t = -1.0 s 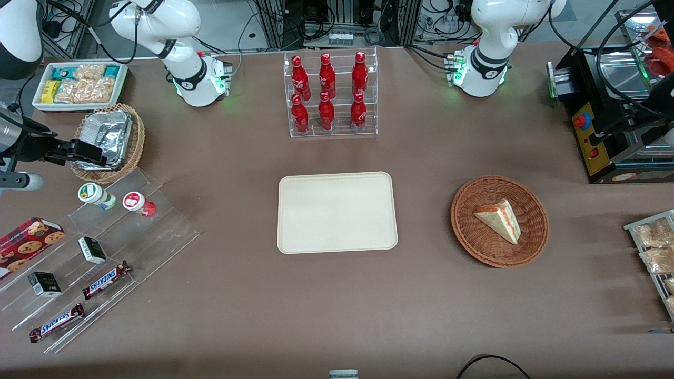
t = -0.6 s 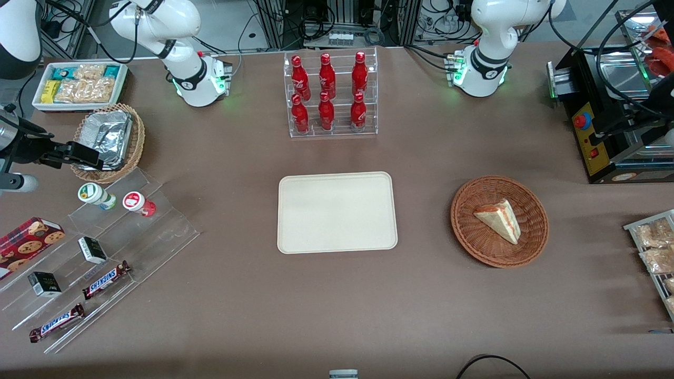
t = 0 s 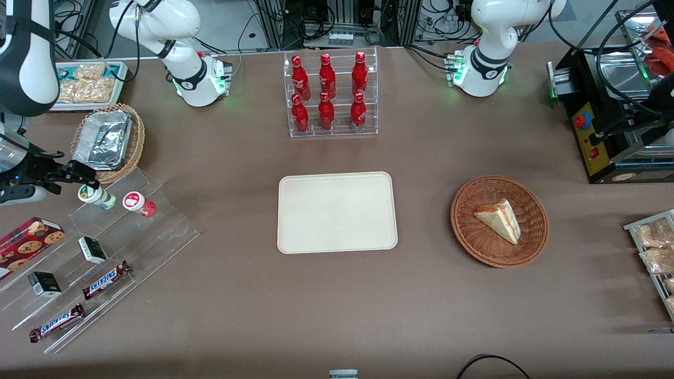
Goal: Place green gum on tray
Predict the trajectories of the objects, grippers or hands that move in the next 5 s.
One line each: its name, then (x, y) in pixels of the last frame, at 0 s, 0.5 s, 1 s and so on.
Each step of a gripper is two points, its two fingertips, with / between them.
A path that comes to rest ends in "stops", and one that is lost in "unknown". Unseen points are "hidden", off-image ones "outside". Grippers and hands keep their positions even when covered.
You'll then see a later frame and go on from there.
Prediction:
green and white gum bottle: (97, 196) (97, 196) (97, 196) (98, 196) (97, 195) (93, 190) (133, 188) (226, 200) hidden hidden hidden
gripper: (62, 192)/(97, 187) (62, 194)/(95, 183) (73, 195)/(105, 184) (77, 197)/(108, 186) (84, 197)/(103, 190) (69, 192)/(90, 183) (118, 188)/(140, 179) (214, 198)/(235, 193) (290, 214)/(309, 211) (310, 220)/(328, 218) (322, 216)/(339, 215)

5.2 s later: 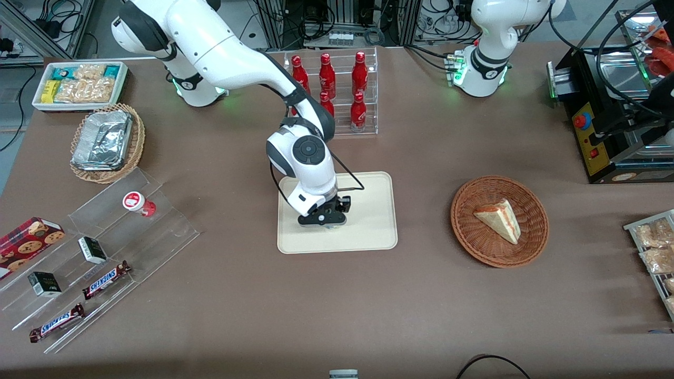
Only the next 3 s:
gripper: (322, 216)/(340, 215) (321, 215)/(339, 215) (309, 215)/(338, 214) (249, 200)/(282, 199) (148, 181)/(182, 180) (79, 168)/(116, 171) (49, 168)/(87, 170)

